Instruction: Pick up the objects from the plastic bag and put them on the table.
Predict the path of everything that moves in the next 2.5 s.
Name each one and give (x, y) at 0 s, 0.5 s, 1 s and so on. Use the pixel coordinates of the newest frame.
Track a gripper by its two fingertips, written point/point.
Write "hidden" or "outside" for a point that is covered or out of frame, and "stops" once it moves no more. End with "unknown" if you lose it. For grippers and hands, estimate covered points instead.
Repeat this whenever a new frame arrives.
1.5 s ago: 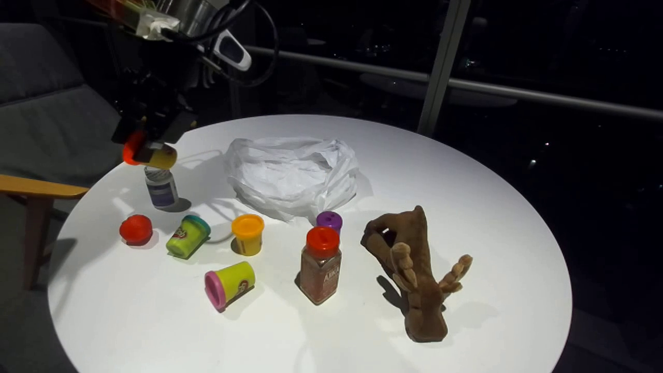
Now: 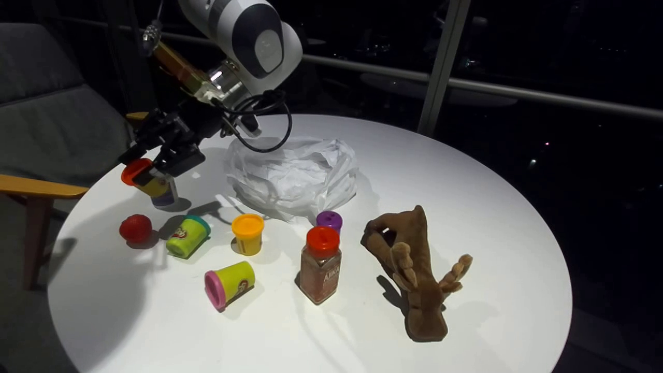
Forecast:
yellow play-dough tub with red lid: (145, 177) (158, 195) (167, 204) (171, 205) (175, 206) (179, 206)
gripper: (138, 185)/(125, 167) (154, 203)/(139, 187) (161, 211)/(146, 196) (168, 214)/(151, 199) (191, 205)/(161, 184) (216, 161)/(184, 143)

